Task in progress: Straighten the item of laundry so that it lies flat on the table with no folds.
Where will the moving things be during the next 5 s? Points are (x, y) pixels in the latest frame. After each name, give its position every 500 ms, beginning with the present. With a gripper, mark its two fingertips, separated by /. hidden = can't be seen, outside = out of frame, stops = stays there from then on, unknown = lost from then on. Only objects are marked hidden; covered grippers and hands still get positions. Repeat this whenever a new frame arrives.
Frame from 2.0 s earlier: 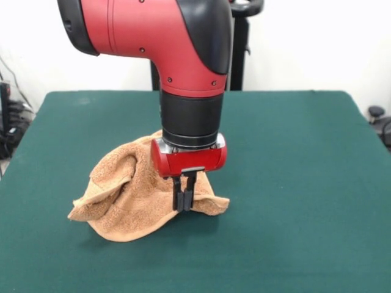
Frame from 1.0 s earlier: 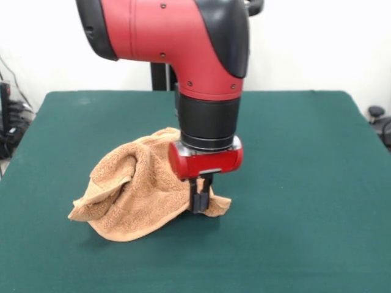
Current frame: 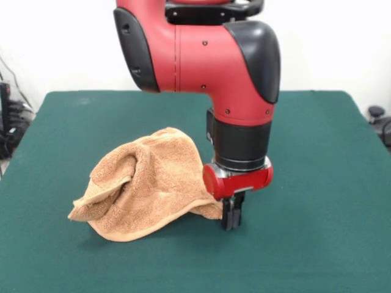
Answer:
gripper: (235, 227)/(235, 227) (234, 224)/(234, 224) (234, 217)/(228, 218) (240, 213)/(217, 217) (240, 206)/(216, 210) (242, 193)/(220, 198) (240, 191)/(218, 196) (230, 192)/(207, 196) (226, 193)/(203, 197) (232, 215)/(210, 220) (234, 225)/(212, 230)

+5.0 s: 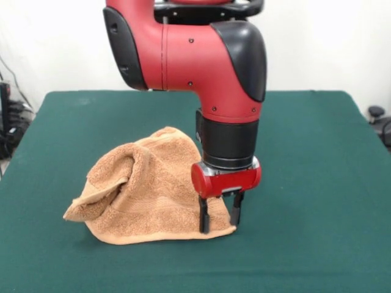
gripper: (234, 225)/(212, 230) (235, 225)/(212, 230) (233, 227)/(233, 227) (233, 227)/(233, 227) (236, 226)/(220, 230) (236, 226)/(214, 231) (236, 226)/(214, 230) (233, 206)/(211, 210) (212, 188)/(187, 191) (199, 189)/(174, 191) (177, 195)/(151, 196)

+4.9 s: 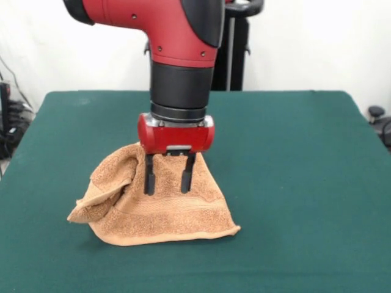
gripper: (184, 191)/(158, 193) (168, 200)/(142, 201) (149, 201)/(123, 202) (142, 198)/(116, 200) (141, 198)/(115, 200) (141, 193)/(115, 195) (129, 167)/(103, 169) (118, 149)/(90, 150) (125, 152)/(97, 153) (128, 171)/(101, 174) (119, 195)/(91, 199)

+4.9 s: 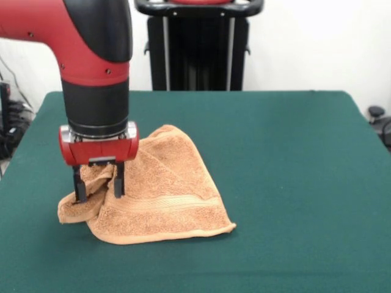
gripper: (119, 196)/(91, 199) (129, 205)/(103, 209) (128, 204)/(101, 208) (98, 195)/(69, 198) (70, 200)/(38, 201) (70, 201)/(39, 203) (61, 206)/(31, 208) (62, 214)/(33, 216) (67, 212)/(39, 214) (71, 202)/(41, 204) (73, 199)/(44, 202)

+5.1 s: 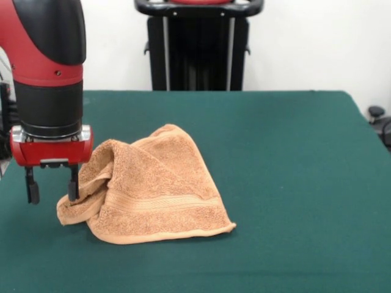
gripper: (73, 199)/(44, 202) (77, 199)/(49, 201) (83, 202)/(55, 205) (85, 205)/(57, 208) (84, 207)/(55, 209) (85, 206)/(57, 209) (71, 207)/(71, 207) (72, 207)/(72, 207) (77, 175)/(77, 175) (79, 144)/(79, 144) (83, 144)/(83, 144)

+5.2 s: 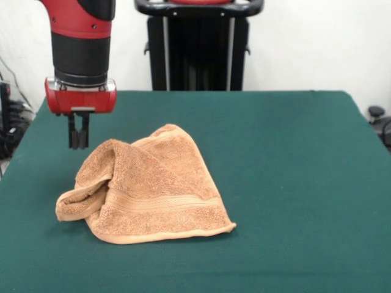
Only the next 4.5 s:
gripper: (83, 147)/(83, 147) (88, 158)/(88, 158) (85, 168)/(85, 168) (73, 188)/(73, 188) (74, 208)/(74, 208) (94, 213)/(66, 216) (96, 214)/(67, 217) (94, 210)/(66, 213) (78, 210)/(48, 213) (75, 212)/(45, 214)

